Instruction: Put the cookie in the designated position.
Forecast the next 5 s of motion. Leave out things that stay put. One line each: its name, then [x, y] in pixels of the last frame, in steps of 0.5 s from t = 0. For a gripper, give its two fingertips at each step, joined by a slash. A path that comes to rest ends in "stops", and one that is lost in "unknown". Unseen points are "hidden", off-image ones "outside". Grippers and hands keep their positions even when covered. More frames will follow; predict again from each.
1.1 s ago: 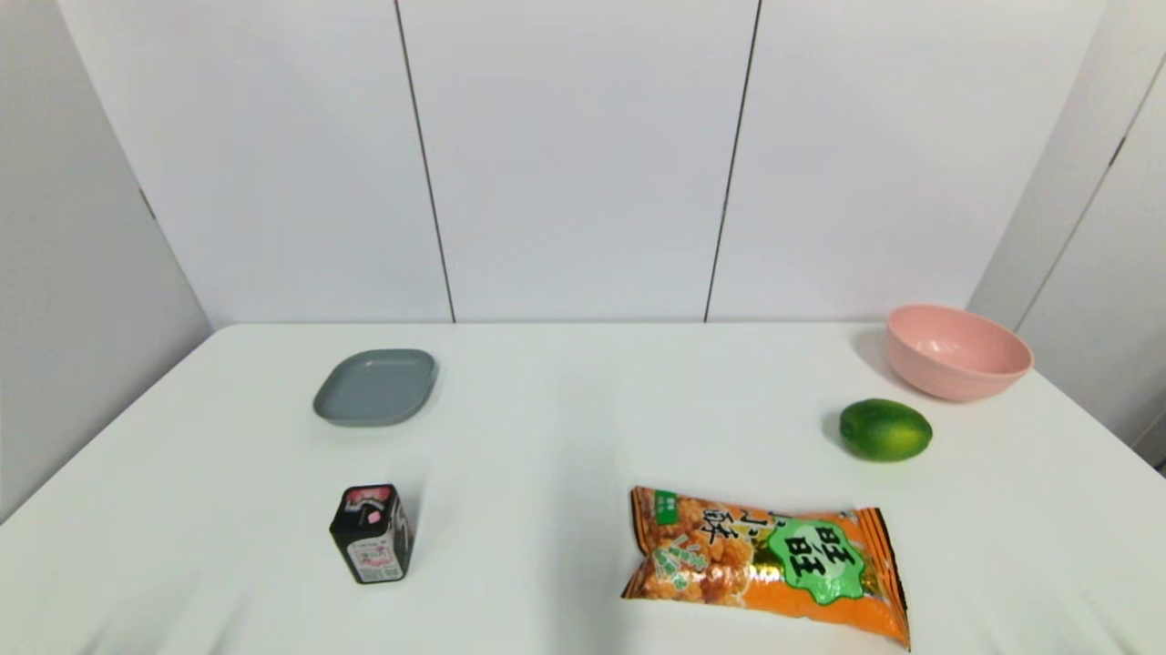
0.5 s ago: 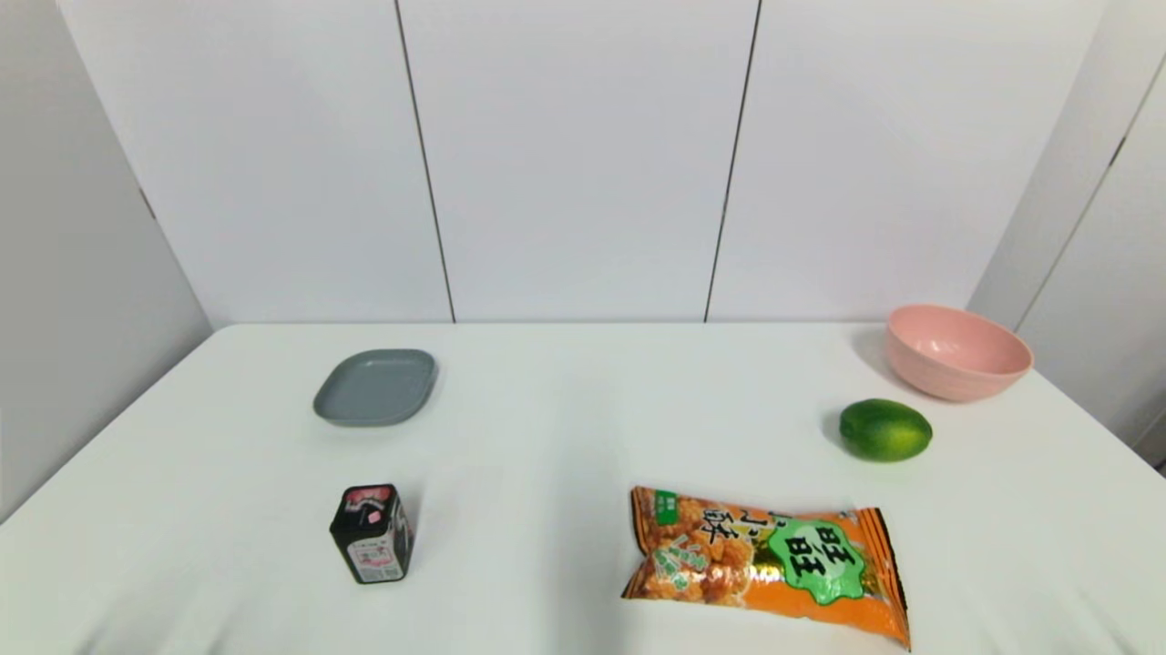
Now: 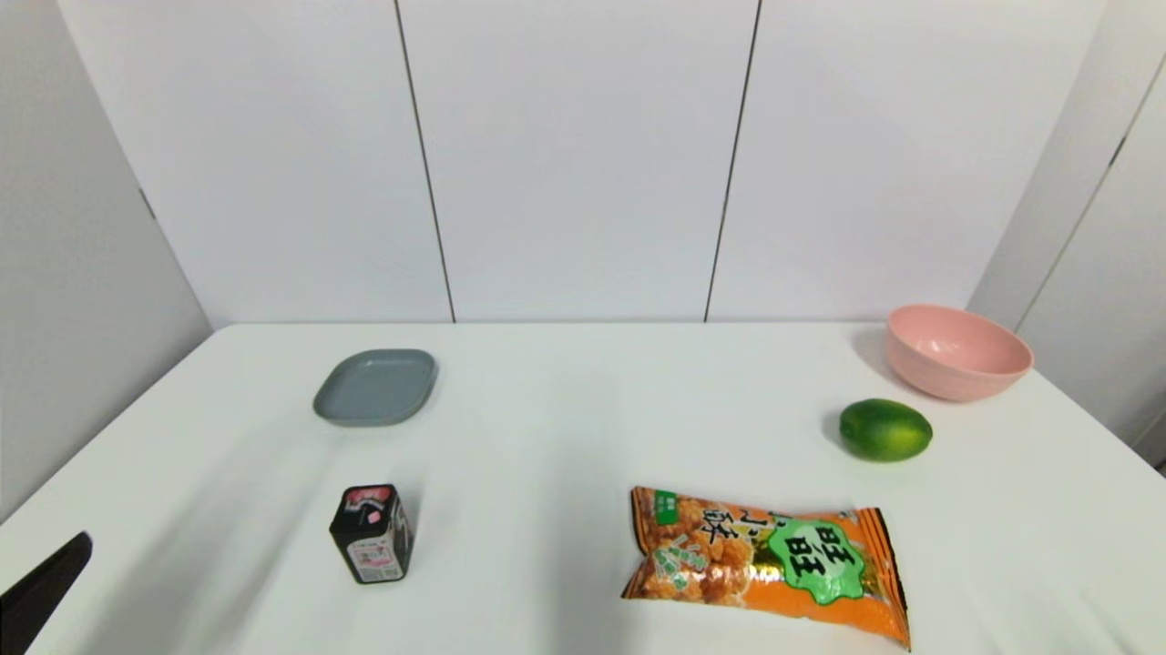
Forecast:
orange snack bag: [767, 559] [767, 559] [767, 557] [767, 556] [766, 554] [758, 549] [751, 544] [725, 510] [651, 297] [442, 113] [377, 109]
black robot gripper: [0, 519]/[87, 535] [294, 293]/[371, 392] [454, 352]/[513, 446] [604, 430]/[645, 515] [735, 502]/[760, 576] [743, 529]/[764, 583] [751, 557]/[767, 589] [718, 516]/[731, 545] [649, 301]/[665, 324] [448, 113]/[466, 126] [383, 106]/[400, 115]

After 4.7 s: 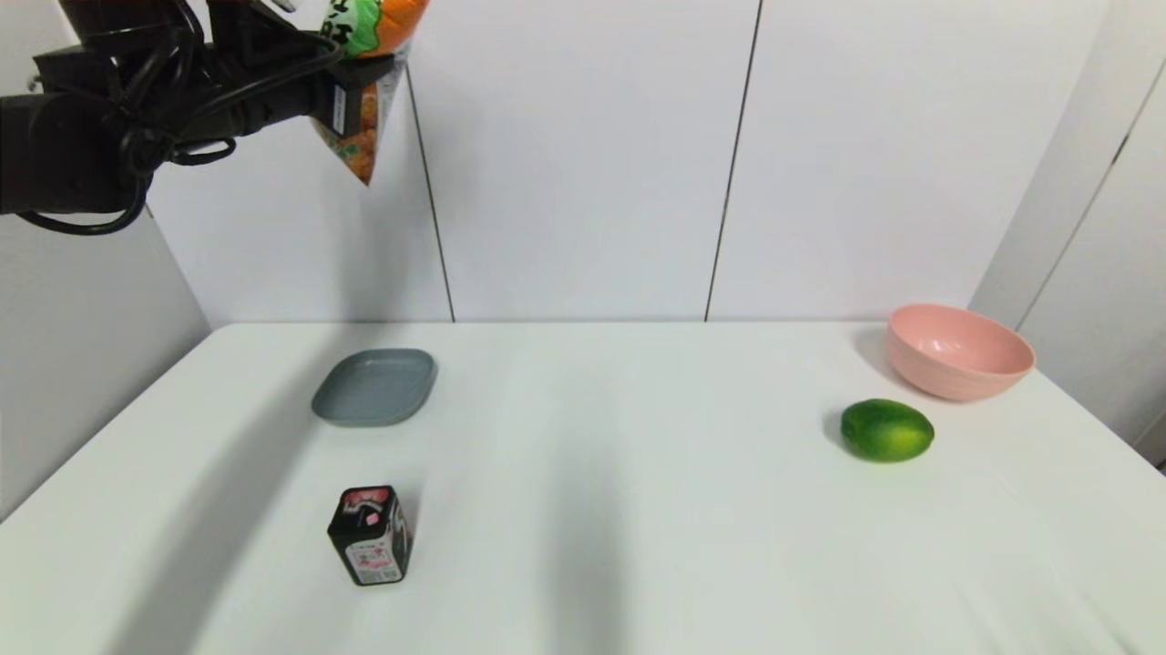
orange snack bag: [366, 55] [382, 136] [397, 218] [406, 291] [385, 326] stops
black robot gripper: [375, 53]/[394, 62] [386, 132]/[403, 142] [397, 211]/[412, 222] [402, 275]/[416, 292] [380, 275]/[399, 323] [305, 341]/[328, 406] [177, 378]/[257, 430] [12, 484]/[120, 513] outside outside outside

